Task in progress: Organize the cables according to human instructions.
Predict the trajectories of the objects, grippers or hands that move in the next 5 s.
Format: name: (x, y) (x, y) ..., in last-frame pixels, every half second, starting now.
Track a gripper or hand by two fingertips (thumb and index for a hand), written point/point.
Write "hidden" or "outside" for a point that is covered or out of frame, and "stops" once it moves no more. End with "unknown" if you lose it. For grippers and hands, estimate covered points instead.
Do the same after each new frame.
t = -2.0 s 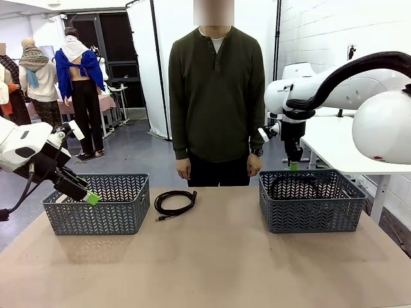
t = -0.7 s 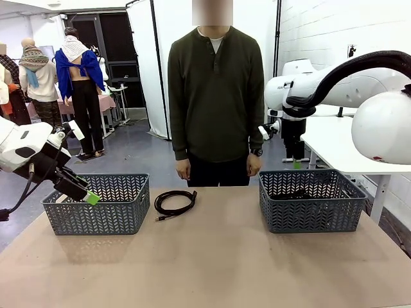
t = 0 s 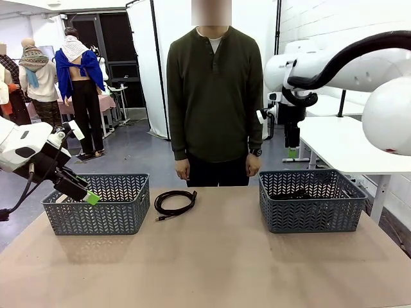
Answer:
hand on the left: (187, 178)/(184, 178) (187, 178)/(184, 178) (186, 179)/(183, 178) (184, 178)/(181, 179) (179, 178)/(177, 182) (168, 176)/(163, 179) (144, 168)/(131, 170) stops
hand on the right: (247, 175)/(250, 175) (247, 175)/(250, 175) (246, 175)/(250, 175) (247, 175)/(251, 175) (250, 175)/(253, 175) (253, 175)/(256, 175) (260, 174)/(264, 175) (267, 173)/(270, 175) (268, 173)/(272, 175) (270, 173)/(274, 175) (257, 174)/(262, 175)
robot's left gripper: (96, 201)/(87, 187) (96, 201)/(87, 187) (96, 201)/(87, 187) (96, 201)/(87, 187) (96, 201)/(87, 187) (96, 201)/(87, 187) (96, 201)/(87, 187) (96, 201)/(87, 187) (96, 201)/(87, 187) (96, 201)/(87, 187) (113, 201)/(103, 187)
robot's right gripper: (288, 149)/(292, 158) (284, 142)/(281, 152) (272, 155)/(268, 168) (265, 167)/(261, 181) stops

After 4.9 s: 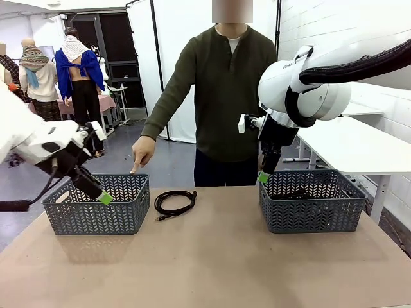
hand on the right: (259, 173)/(265, 175) (250, 175)/(254, 175) stops
robot's left gripper: (108, 201)/(98, 187) (136, 197)/(124, 186) (154, 190)/(139, 182) (157, 189)/(141, 182) (157, 189)/(141, 182) (165, 187)/(148, 180) (180, 187)/(163, 179) (194, 195)/(176, 188) stops

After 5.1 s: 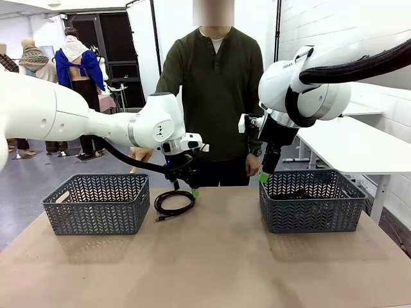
coiled black cable: (175, 203) (175, 203) (175, 203) (175, 203) (175, 203) (175, 203) (175, 203) (175, 203) (175, 204) (179, 204) (183, 200)
robot's left gripper: (196, 196)/(179, 190) (197, 197)/(180, 191) (200, 203)/(182, 197) (201, 207)/(183, 201) (202, 208)/(184, 203) (205, 209)/(188, 204) (206, 211)/(189, 205) (206, 212)/(190, 206) (204, 213)/(190, 208) (199, 212)/(193, 209) (198, 211)/(195, 211)

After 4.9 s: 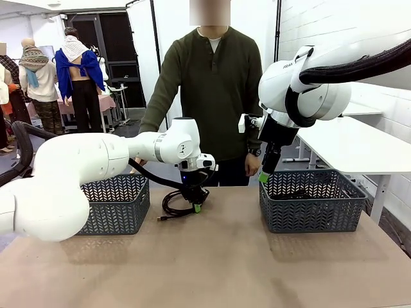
coiled black cable: (183, 203) (183, 190) (182, 171) (173, 152) (153, 148) (134, 158) (118, 167) (113, 171) (107, 175) (104, 183) (103, 195)
hand on the left: (141, 166)/(131, 173) (142, 168)/(130, 173) (167, 171)/(159, 173) (184, 174)/(181, 173) stops
robot's left gripper: (198, 211)/(195, 211) (197, 204)/(195, 203) (197, 181)/(195, 180) (187, 163)/(186, 162) (155, 156)/(154, 155) (126, 173)/(126, 171) (120, 179)/(120, 177) (121, 179)/(121, 177) (106, 186)/(106, 185) (102, 191)/(102, 190) (102, 193)/(102, 191)

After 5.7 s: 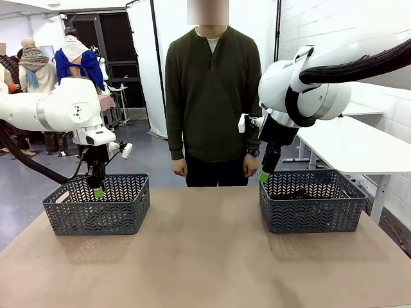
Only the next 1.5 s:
robot's left gripper: (100, 197)/(102, 192) (98, 194)/(103, 183) (97, 191)/(102, 178) (98, 191)/(103, 178)

